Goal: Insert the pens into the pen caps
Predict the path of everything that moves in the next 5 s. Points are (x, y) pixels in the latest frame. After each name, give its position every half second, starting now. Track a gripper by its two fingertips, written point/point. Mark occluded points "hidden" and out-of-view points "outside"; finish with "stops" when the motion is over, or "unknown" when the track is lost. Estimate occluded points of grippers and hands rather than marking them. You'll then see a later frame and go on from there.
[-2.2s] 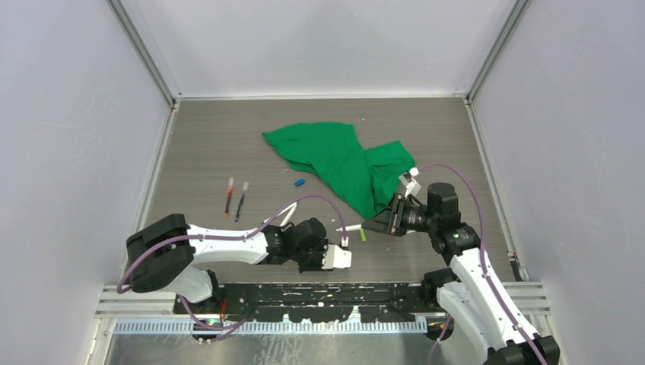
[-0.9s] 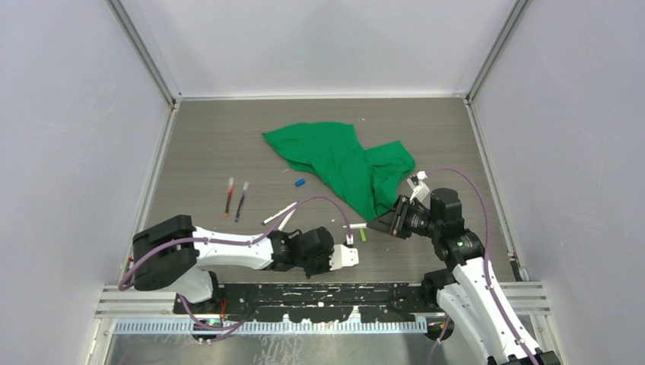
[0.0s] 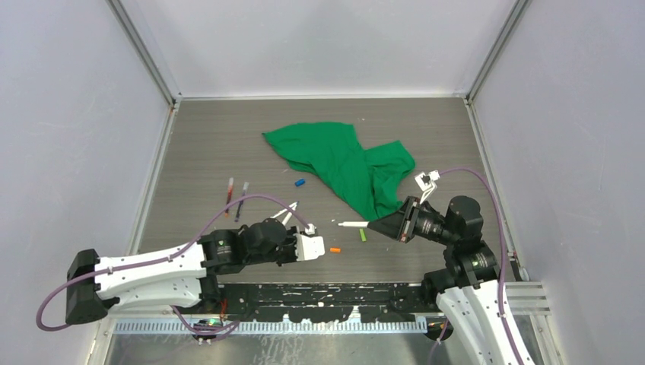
white pen with pale tip: (356, 224) (348, 230) (334, 233) (333, 229) (333, 229) (333, 231) (332, 232) (331, 233) stops
robot's right gripper: (369, 223)/(371, 222) (366, 225)/(368, 225) (345, 228)/(347, 228) (344, 225)/(346, 225) (344, 227)/(346, 226) (344, 229)/(346, 228) (344, 229)/(346, 229) stops

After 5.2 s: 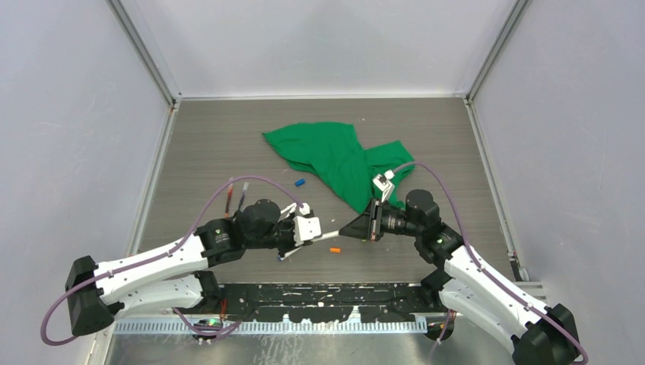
white pen with pale tip: (328, 236) (327, 239) (326, 241) (326, 247) (330, 253) (334, 249) (335, 247) (337, 248) (337, 246) stops
robot's left gripper: (312, 238)/(313, 242) (315, 241)/(315, 244) (314, 243)/(314, 246) (313, 246)/(313, 249) (328, 263)/(328, 265) (295, 232)/(312, 254) (276, 271)/(289, 272) (276, 279)/(285, 279) (280, 279)/(295, 279) (289, 277)/(303, 276) (300, 269)/(312, 269)
robot's right gripper: (339, 232)/(341, 231) (340, 234)/(342, 234) (337, 239)/(339, 238) (334, 244)/(335, 244) (339, 253)/(341, 253) (342, 246)/(344, 245) (342, 244)/(345, 244) (345, 246)/(347, 246) (346, 245)/(348, 245) (346, 244)/(348, 244) (352, 246)/(355, 245)

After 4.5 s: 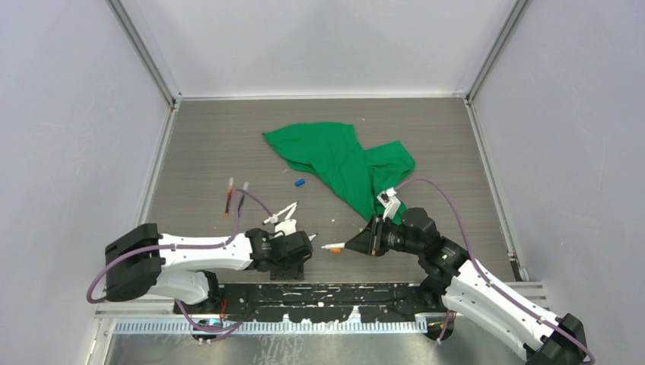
white pen with pale tip: (338, 246) (342, 246) (343, 246) (341, 246) (341, 246) (341, 245) (341, 245) (343, 243) (343, 229) (339, 227) (332, 235)
robot's left gripper: (288, 277)/(302, 276) (301, 269)/(313, 269) (287, 265)/(295, 268) (289, 259)/(297, 265) (286, 266)/(295, 272) (290, 269)/(297, 274) (294, 269)/(300, 273) (298, 269)/(300, 271) (301, 234)/(303, 237) (300, 239)/(301, 243) (304, 245)/(304, 249)
robot's right gripper: (346, 244)/(348, 244) (352, 246)/(355, 245) (349, 246)/(352, 246) (349, 246)/(352, 246) (349, 245)/(351, 245) (349, 245)/(352, 245) (349, 245)/(352, 245) (352, 248)/(354, 248) (354, 227)/(357, 226) (344, 228)/(346, 227) (342, 233)/(344, 233)

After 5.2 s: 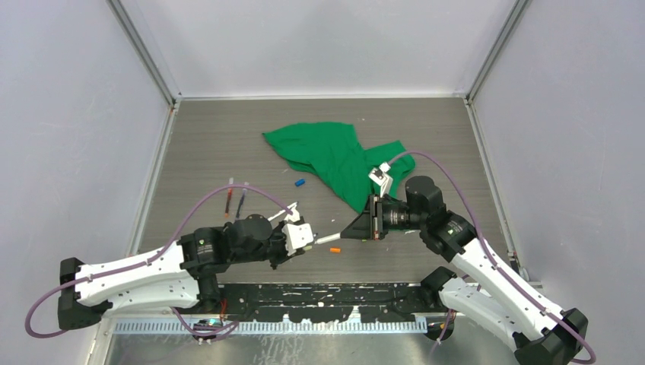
white pen with pale tip: (330, 238) (328, 241) (326, 243) (326, 244) (327, 246) (327, 249) (325, 255) (324, 252) (331, 241) (345, 231) (352, 228)
robot's left gripper: (304, 247)/(305, 251) (304, 247)/(305, 251) (306, 249)/(307, 252) (310, 248)/(311, 252) (311, 248)/(312, 251) (311, 252)/(311, 255) (308, 253)/(309, 256) (336, 246)/(336, 247) (302, 227)/(319, 253) (275, 252)/(299, 260) (261, 222)/(285, 223)
robot's right gripper: (342, 234)/(343, 233) (341, 236)/(343, 235) (339, 237)/(340, 236) (339, 239)/(341, 239) (339, 241)/(341, 241) (337, 247)/(339, 247) (333, 257)/(335, 257) (332, 256)/(334, 256) (338, 248)/(341, 248) (349, 237)/(352, 237) (357, 236)/(360, 236)

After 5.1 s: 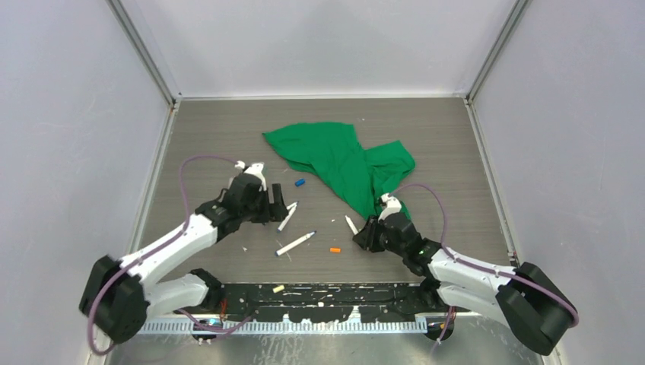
white pen with pale tip: (353, 228) (339, 235) stops
blue pen cap: (300, 182) hidden (300, 182) (300, 182) hidden (300, 185) (300, 185) hidden hidden hidden (321, 206)
robot's left gripper: (265, 213)/(287, 212) (288, 190)/(306, 191) (292, 179)/(312, 180) (299, 188)/(318, 188) (303, 202)/(323, 205) (262, 183)/(285, 182) (290, 190)/(304, 194) (294, 180)/(308, 186) (299, 185)/(308, 189) (300, 188)/(303, 190) (323, 204)/(325, 207)
robot's right gripper: (354, 237)/(360, 237) (346, 222)/(366, 219) (342, 224)/(362, 220) (342, 222)/(362, 218) (341, 221)/(358, 219) (317, 195)/(332, 194) (323, 194)/(338, 195) (327, 195)/(341, 196) (327, 199)/(342, 199) (331, 196)/(344, 197) (343, 198)/(352, 201)

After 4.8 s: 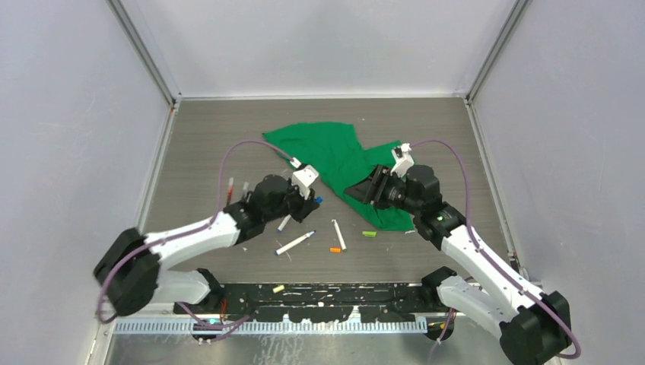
white pen with blue tip: (295, 243) (295, 243) (295, 243) (295, 243) (295, 243) (295, 243) (295, 243) (295, 243) (297, 245) (311, 244) (319, 238)
blue pen cap: (317, 201) (327, 217) (329, 224) (331, 227) (331, 227) (339, 219) (344, 221) (345, 222) (346, 222) stops
robot's left gripper: (315, 201)/(318, 204) (325, 216)/(327, 221) (327, 224)/(329, 228) (331, 225)/(333, 229) (332, 225)/(334, 229) (308, 222)/(323, 243) (275, 238)/(289, 245) (284, 244)/(295, 250) (292, 248)/(296, 250) (307, 251)/(309, 253) (313, 243)/(314, 246)
robot's right gripper: (345, 191)/(355, 194) (338, 209)/(345, 211) (328, 222)/(337, 223) (329, 220)/(335, 220) (331, 223)/(334, 223) (339, 215)/(341, 215) (345, 216)/(347, 216) (345, 218)/(348, 218) (346, 218)/(349, 218) stops

